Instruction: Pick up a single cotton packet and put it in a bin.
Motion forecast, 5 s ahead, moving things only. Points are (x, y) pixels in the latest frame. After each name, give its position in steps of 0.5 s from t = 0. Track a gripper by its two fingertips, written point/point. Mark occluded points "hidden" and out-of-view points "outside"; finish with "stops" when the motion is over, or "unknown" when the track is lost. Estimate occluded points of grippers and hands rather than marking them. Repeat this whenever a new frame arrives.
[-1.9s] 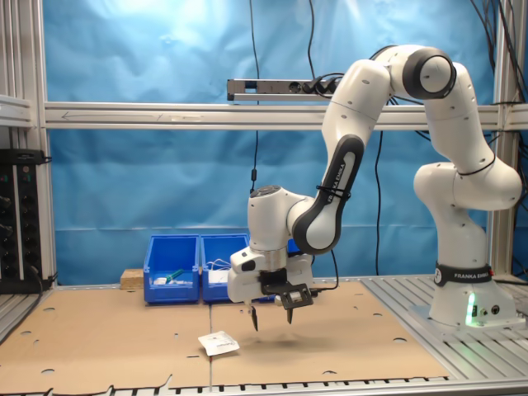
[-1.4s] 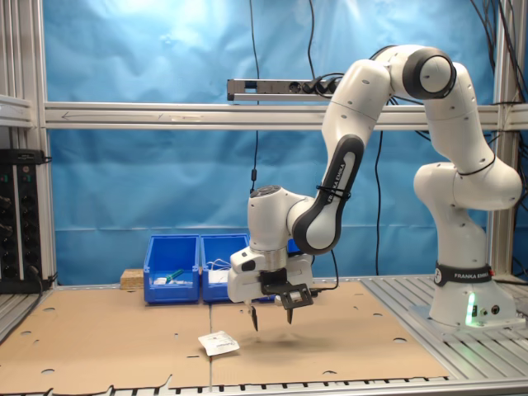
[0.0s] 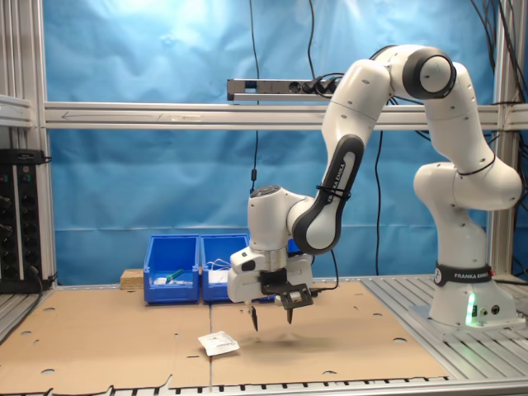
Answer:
gripper: (257, 329)/(288, 322) (257, 329)/(288, 322) (257, 329)/(288, 322) (257, 329)/(288, 322) (250, 316)/(283, 311) (246, 295)/(280, 292) (242, 274)/(275, 272) (235, 261)/(269, 259) (225, 257)/(259, 255) (214, 263)/(249, 260) (215, 277)/(249, 273)

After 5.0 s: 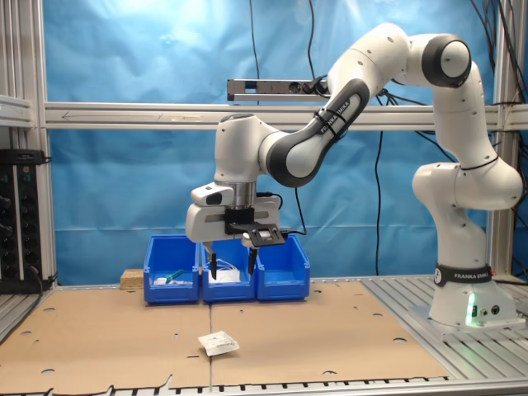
gripper: (215, 277)/(249, 273) (207, 299)/(242, 293) (199, 319)/(234, 313) (197, 338)/(233, 330) (198, 341)/(232, 333) (201, 350)/(235, 342) stops

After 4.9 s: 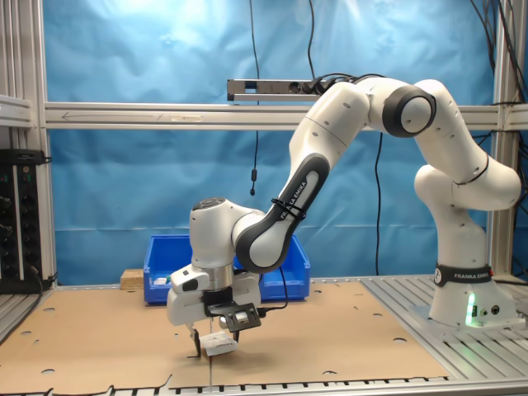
white cotton packet: (219, 343) (218, 337) (217, 337) (217, 336) (217, 334) (216, 327) (220, 287) (238, 259) (254, 237) (263, 226) (267, 224)
gripper: (200, 354)/(235, 345) (205, 353)/(230, 346) (216, 350)/(220, 349) (216, 350)/(220, 349) (216, 350)/(220, 349) (213, 342)/(218, 342) (218, 303)/(223, 303) (238, 268)/(242, 267) (252, 249)/(256, 248) (264, 238)/(268, 238) (267, 236)/(270, 236)

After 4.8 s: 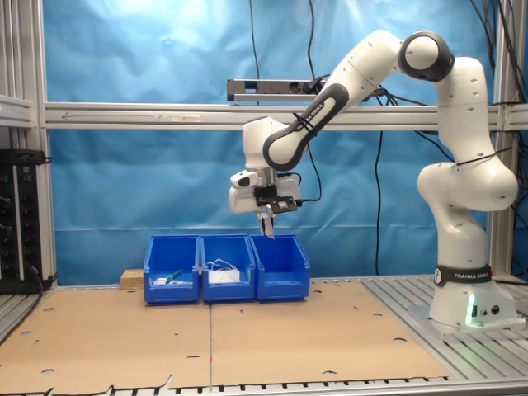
white cotton packet: (267, 224) (267, 224) (268, 224) (270, 223) (269, 226) (267, 243) (266, 260) (265, 268) stops
gripper: (267, 236)/(270, 236) (267, 236)/(270, 236) (267, 236)/(271, 235) (269, 235)/(273, 234) (269, 235)/(273, 234) (269, 235)/(273, 234) (266, 235)/(275, 234) (259, 237)/(283, 232) stops

